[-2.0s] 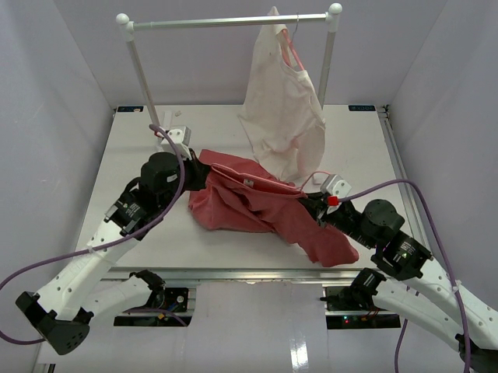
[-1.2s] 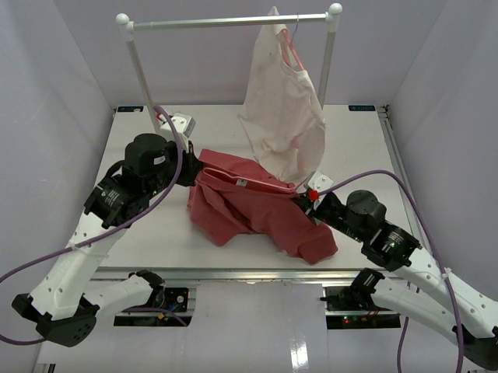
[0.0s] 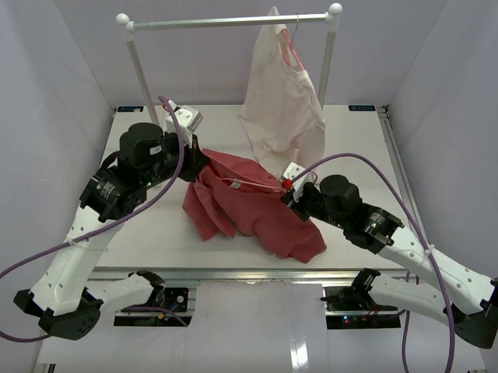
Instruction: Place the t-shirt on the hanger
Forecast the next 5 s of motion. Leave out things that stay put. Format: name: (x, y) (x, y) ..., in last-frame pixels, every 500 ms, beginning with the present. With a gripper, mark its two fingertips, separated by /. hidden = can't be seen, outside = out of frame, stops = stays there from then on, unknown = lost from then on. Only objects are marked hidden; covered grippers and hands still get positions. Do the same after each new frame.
red t-shirt: (250, 205) (253, 207) (257, 208) (257, 209) (258, 208) (261, 210) (261, 211) (261, 211) stops
pink wire hanger: (271, 190) (272, 192) (274, 194) (275, 196) (275, 198) (277, 202) (277, 205) (279, 208) (282, 211) (284, 211) (277, 211)
robot's left gripper: (210, 159)/(210, 159) (236, 167)/(246, 178) (204, 160)/(218, 176) (192, 167)/(203, 184) (209, 181)/(213, 194) (211, 180)/(216, 201) (211, 176)/(215, 197) (214, 189)/(217, 206) (210, 192)/(212, 210) (216, 208)/(216, 210) (229, 208)/(229, 214)
robot's right gripper: (281, 198)/(281, 197) (270, 191)/(271, 190) (284, 196)/(284, 196) (283, 200)/(283, 199) (282, 203)/(282, 202) (283, 206)/(283, 205) (282, 210)/(282, 209) (284, 213)/(284, 212) (285, 214)/(286, 213) (286, 214)/(286, 213) (279, 215)/(279, 214)

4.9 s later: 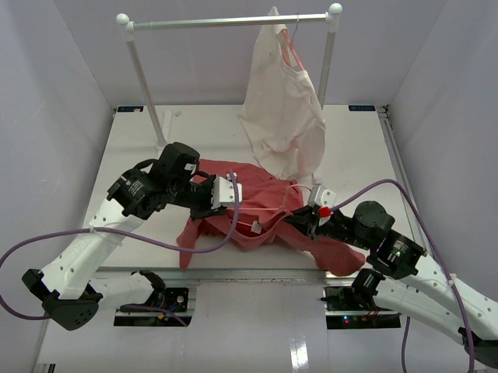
red t-shirt: (262, 214) (261, 214) (261, 215) (263, 215) (265, 215) (265, 215) (265, 216) (260, 217) (258, 216) (243, 213) (245, 212)
pink wire hanger: (277, 211) (277, 208) (278, 208) (283, 209) (287, 211) (287, 211) (283, 210) (277, 208) (273, 202) (260, 194) (256, 191)
robot's left gripper: (227, 209)/(227, 214) (234, 206)/(233, 217) (219, 190)/(221, 212) (211, 199)/(213, 219) (215, 214)/(215, 214) (217, 213)/(217, 214) (229, 211)/(229, 214) (238, 214)/(238, 214) (236, 211)/(236, 212) (221, 206)/(221, 206) (219, 204)/(219, 204)
robot's right gripper: (280, 215)/(280, 214) (274, 212)/(274, 211) (281, 212)/(281, 211) (285, 214)/(286, 213) (287, 214)/(287, 213) (286, 213)/(287, 212) (282, 213)/(282, 212) (274, 212)/(274, 211) (284, 207)/(288, 200) (287, 203)/(296, 194) (286, 197)/(303, 166)

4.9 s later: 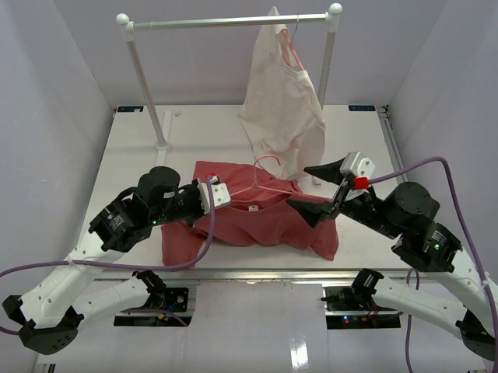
red t-shirt: (244, 212) (247, 214) (250, 214) (251, 202) (249, 206) (253, 218) (253, 215) (254, 215) (252, 217) (237, 216) (222, 191)
pink wire hanger: (256, 190) (258, 195) (261, 196) (255, 177) (256, 188) (262, 198) (261, 200) (263, 200) (263, 198) (236, 183) (211, 140)
robot's left gripper: (219, 204)/(219, 204) (221, 208)/(221, 208) (223, 207)/(224, 210) (176, 142)/(201, 175) (227, 163)/(238, 195) (248, 196)/(249, 209) (227, 194)/(231, 221) (229, 202)/(232, 218) (227, 216)/(227, 216) (200, 217)/(200, 217) (190, 186)/(190, 186)
robot's right gripper: (285, 198)/(302, 169) (254, 193)/(267, 161) (246, 186)/(246, 185) (234, 156)/(234, 155) (250, 183)/(250, 182) (253, 193)/(253, 191) (253, 193)/(253, 192) (256, 193)/(256, 192) (257, 197)/(261, 177) (293, 184)/(314, 155) (314, 177)/(340, 155)

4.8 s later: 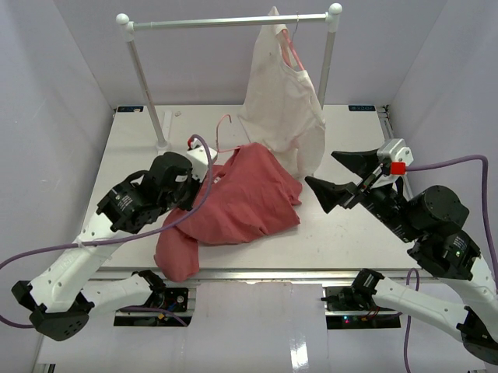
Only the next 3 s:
red t-shirt: (229, 205) (208, 163) (205, 134) (214, 120) (218, 124) (218, 130) (218, 131)
pink wire hanger: (222, 159) (190, 103) (186, 65) (198, 49) (205, 56) (207, 64) (208, 64)
robot's left gripper: (195, 191)/(195, 191) (177, 161)/(177, 161) (176, 104)/(176, 104) (186, 82)/(186, 82) (197, 96)/(197, 96) (186, 95)/(214, 101) (201, 139)/(223, 150)
robot's right gripper: (305, 175)/(330, 152) (318, 176)/(344, 156) (311, 179)/(337, 162) (302, 198)/(325, 181) (302, 200)/(324, 182) (301, 200)/(324, 183) (301, 189)/(327, 180)

